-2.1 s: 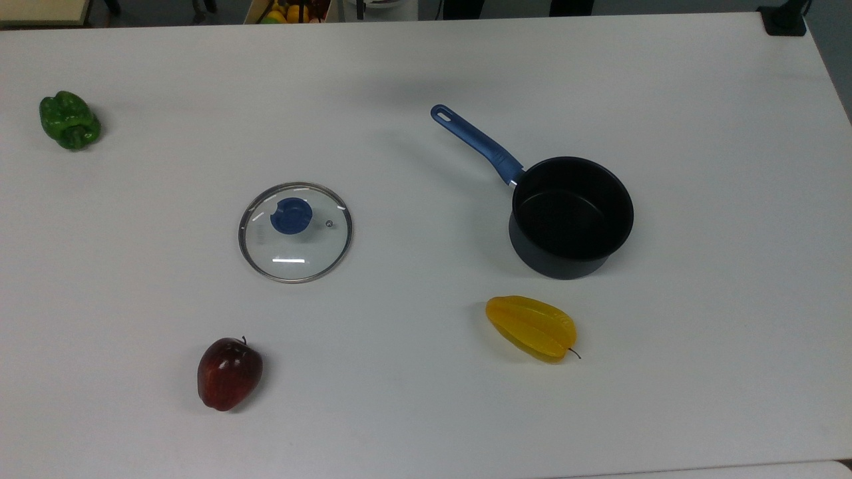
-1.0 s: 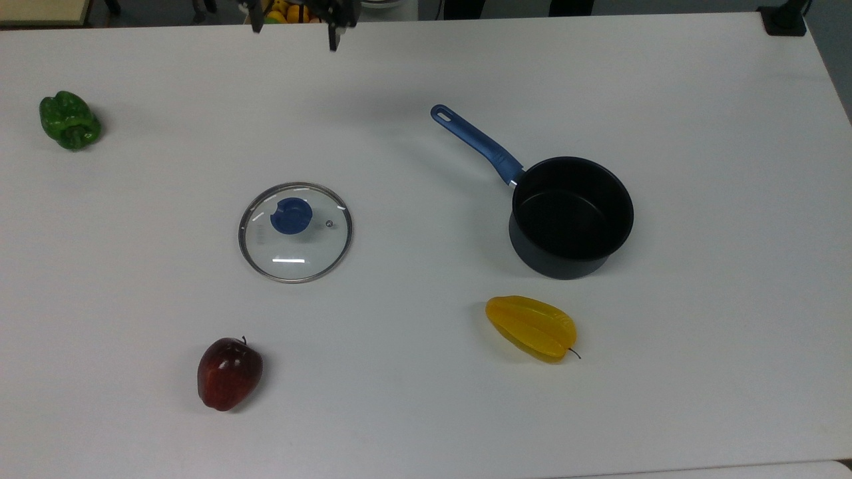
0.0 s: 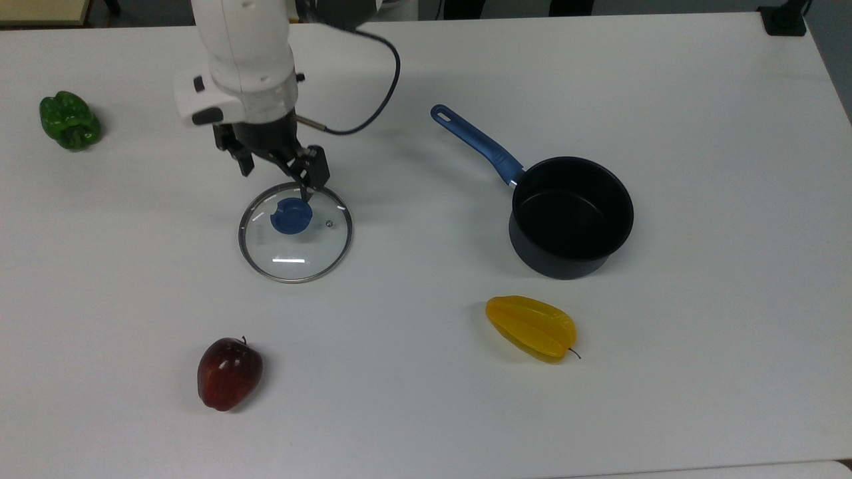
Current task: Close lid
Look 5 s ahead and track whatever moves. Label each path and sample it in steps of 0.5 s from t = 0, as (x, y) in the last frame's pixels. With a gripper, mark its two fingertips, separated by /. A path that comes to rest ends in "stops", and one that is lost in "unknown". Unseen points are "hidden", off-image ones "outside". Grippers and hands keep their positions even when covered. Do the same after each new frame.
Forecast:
glass lid with blue knob: (296, 232) (296, 232) (295, 231) (292, 230) (288, 230) (309, 222) (406, 201) (518, 186) (576, 194) (573, 205) (576, 205)
gripper: (251, 170)/(305, 194) (262, 191)/(312, 214) (265, 201)/(311, 221) (271, 206)/(308, 222) (270, 207)/(303, 221) (282, 195)/(318, 209) (392, 177)/(435, 185) (500, 164)/(544, 164) (560, 176)/(601, 172) (558, 187)/(598, 183) (563, 187)/(603, 182)

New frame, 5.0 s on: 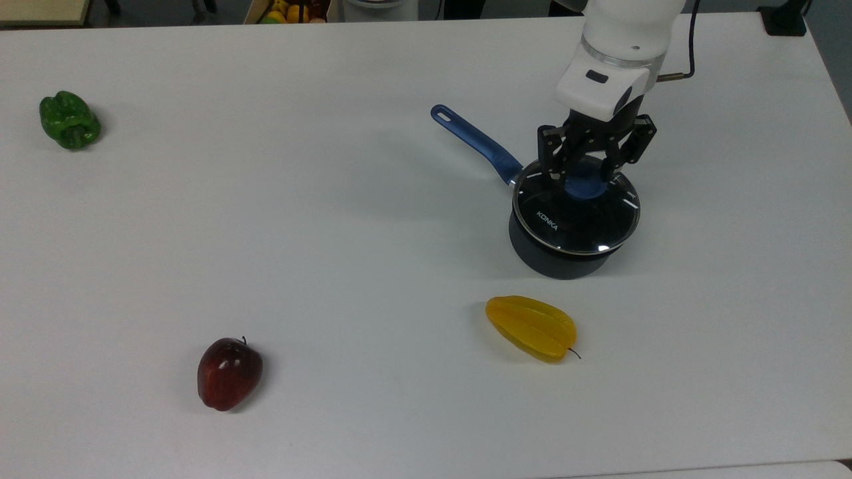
gripper: (562, 187)/(602, 183) (562, 189)/(601, 184) (560, 192)/(599, 188) (563, 191)/(602, 187) (566, 190)/(605, 185) (563, 191)/(602, 187) (563, 192)/(601, 188) (562, 192)/(603, 187) (557, 190)/(610, 185) (559, 189)/(610, 185) (566, 177)/(620, 173)

